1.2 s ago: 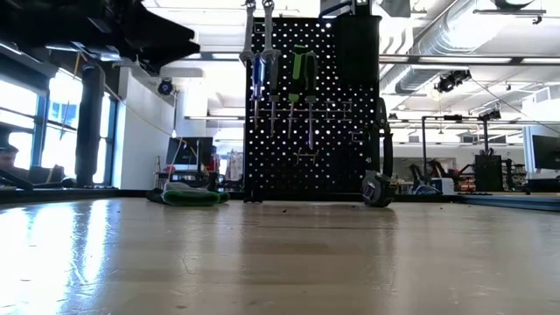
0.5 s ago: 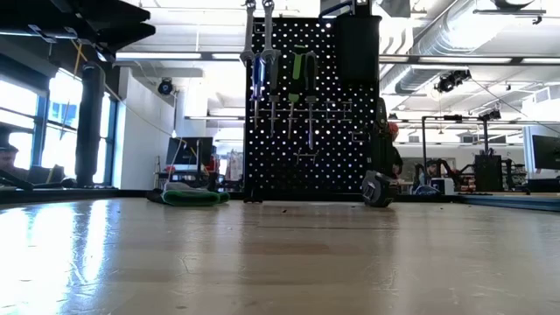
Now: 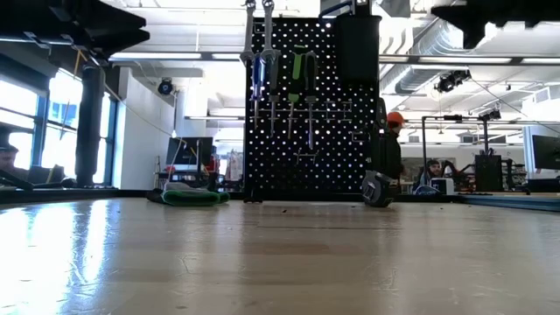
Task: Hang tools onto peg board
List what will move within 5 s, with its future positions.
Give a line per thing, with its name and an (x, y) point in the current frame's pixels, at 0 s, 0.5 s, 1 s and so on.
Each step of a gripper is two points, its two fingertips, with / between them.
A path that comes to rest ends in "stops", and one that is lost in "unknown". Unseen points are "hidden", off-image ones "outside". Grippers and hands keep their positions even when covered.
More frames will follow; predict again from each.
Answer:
robot's left gripper: (152, 35)/(148, 24) (146, 47)/(143, 36) (148, 55)/(144, 44) (149, 69)/(144, 59) stops
robot's right gripper: outside/(428, 10) (439, 21)/(430, 34) (440, 75)/(431, 85) (438, 83)/(430, 94) stops

